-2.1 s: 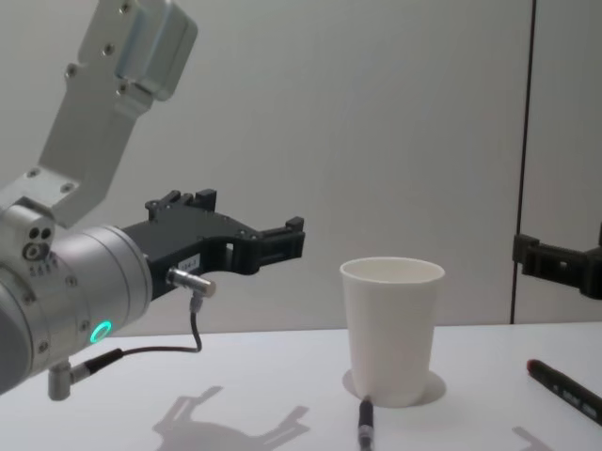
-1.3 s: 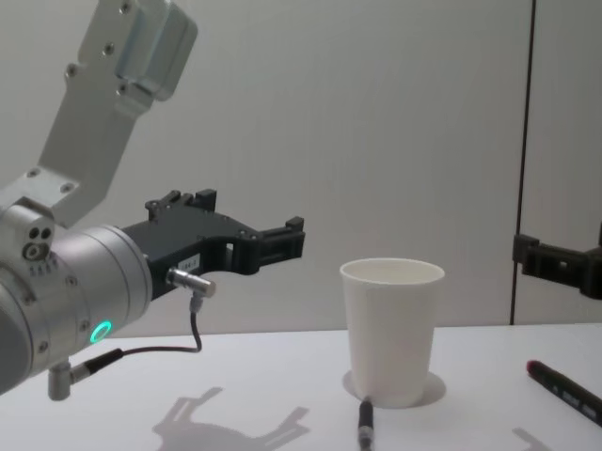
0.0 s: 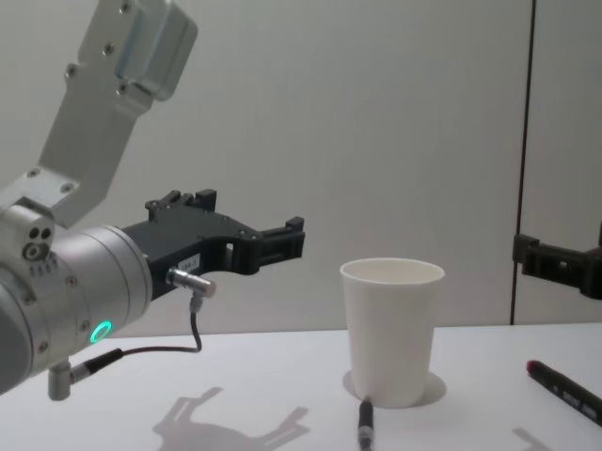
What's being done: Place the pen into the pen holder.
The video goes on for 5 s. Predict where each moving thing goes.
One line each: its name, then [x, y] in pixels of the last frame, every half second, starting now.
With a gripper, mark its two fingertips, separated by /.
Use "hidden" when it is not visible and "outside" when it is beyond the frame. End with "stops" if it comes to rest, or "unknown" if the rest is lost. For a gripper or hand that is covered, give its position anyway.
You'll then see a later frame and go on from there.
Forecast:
right gripper: [519, 250]/[600, 238] [519, 250]/[600, 238] [519, 250]/[600, 238] [523, 256]/[600, 244] [531, 272]/[600, 260] [566, 287]/[600, 276] [568, 310]/[600, 299] [549, 338]/[600, 327] [534, 362]/[600, 350] [529, 379]/[600, 365] [527, 390]/[600, 373]

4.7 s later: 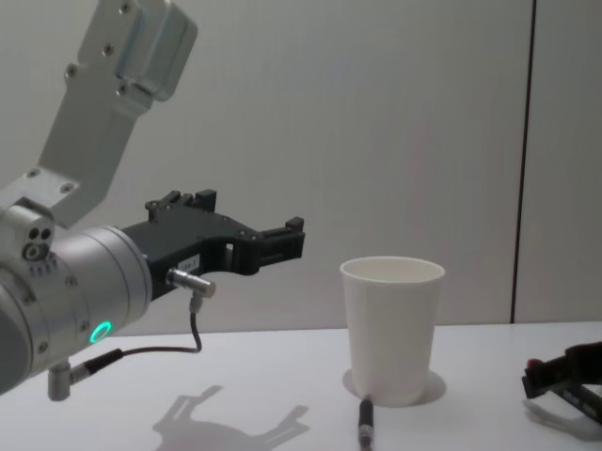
black marker with red ends: [586, 402] [586, 402] [586, 402] [586, 402] [586, 402] [586, 402] [586, 402] [583, 403] [579, 404] [572, 397] [553, 360]
right gripper: [529, 386]/[600, 370] [526, 392]/[600, 375] [529, 392]/[600, 377] [533, 392]/[597, 378] [536, 393]/[595, 380] [540, 393]/[591, 382] [545, 393]/[586, 384] [550, 393]/[579, 385] [555, 393]/[574, 385] [546, 384]/[565, 377] [525, 345]/[543, 337]

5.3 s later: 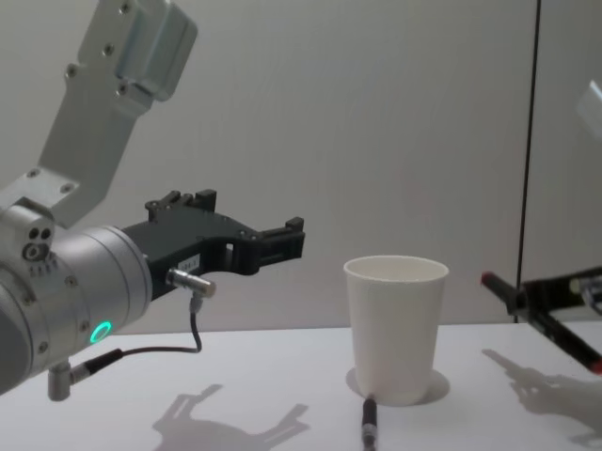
black marker with red ends: [543, 323] [522, 246] [501, 168] [462, 130] [409, 119] [401, 143] [389, 173] [381, 194] [378, 209] [375, 224] [376, 225]
right gripper: [512, 303]/[530, 296] [496, 229]/[514, 222] [480, 155]/[498, 147] [443, 118]/[461, 110] [392, 106]/[411, 98] [383, 129]/[402, 121] [370, 160]/[389, 152] [363, 181]/[382, 173] [360, 195]/[379, 188] [357, 210]/[377, 202] [358, 211]/[378, 204]

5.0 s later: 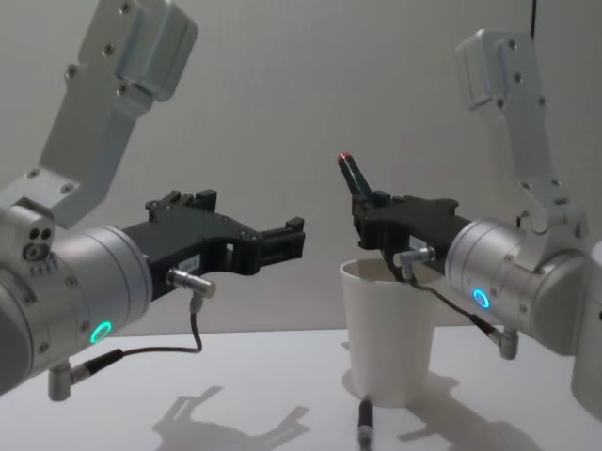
black marker with red ends: [376, 225] [378, 291] [397, 304] [380, 304] stops
left gripper: [297, 236]/[208, 205] [297, 236]/[208, 205] [297, 236]/[208, 205] [297, 236]/[208, 205] [297, 236]/[208, 205] [297, 236]/[208, 205] [297, 236]/[208, 205] [305, 255]/[217, 223] [318, 288]/[232, 254] [334, 329]/[248, 294] [361, 402]/[268, 374]
right gripper: [358, 211]/[378, 204] [351, 211]/[384, 204] [336, 215]/[398, 202] [345, 181]/[423, 166] [415, 132]/[498, 115] [505, 164]/[577, 147] [574, 240]/[600, 224] outside outside outside outside

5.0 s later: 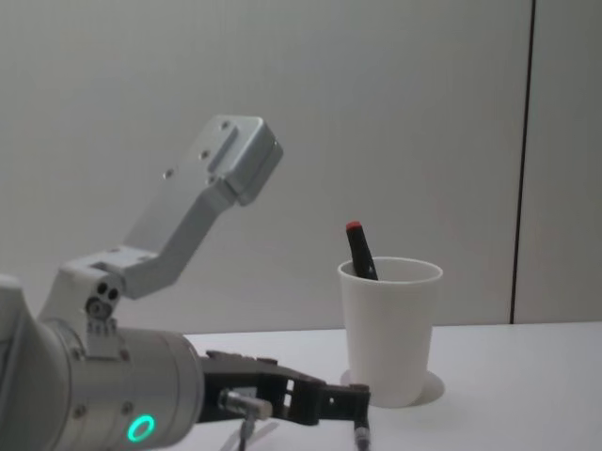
left gripper: [361, 402]/[268, 374] [378, 414]/[278, 392] [404, 438]/[302, 410] [405, 444]/[304, 419] [406, 449]/[305, 429] [402, 449]/[309, 434] [396, 449]/[312, 438] [390, 449]/[316, 441] [383, 449]/[320, 444] [377, 449]/[323, 446] [372, 449]/[327, 448]

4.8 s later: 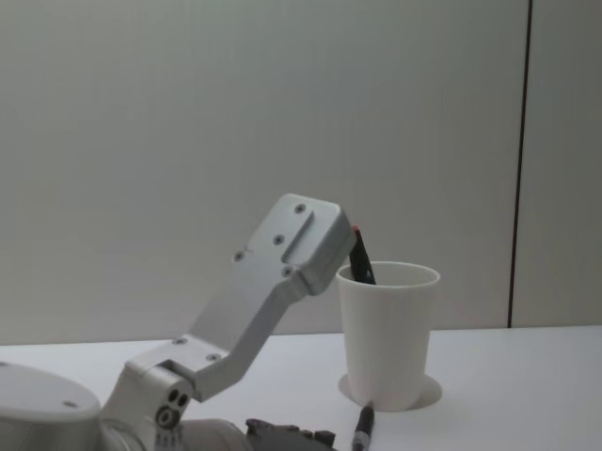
ballpoint pen with black grip: [357, 449] [355, 449] [352, 449] [354, 449] [356, 449] [328, 440] [290, 404] [252, 324] [255, 228] [280, 113] hidden
left gripper: [373, 449]/[325, 447] [369, 449]/[329, 449] [364, 449]/[333, 449] [361, 449]/[334, 449] [357, 449]/[336, 449] [331, 448]/[310, 440] [294, 416]/[273, 403] [256, 334]/[235, 322] [260, 237]/[237, 226] [285, 124]/[258, 114] outside

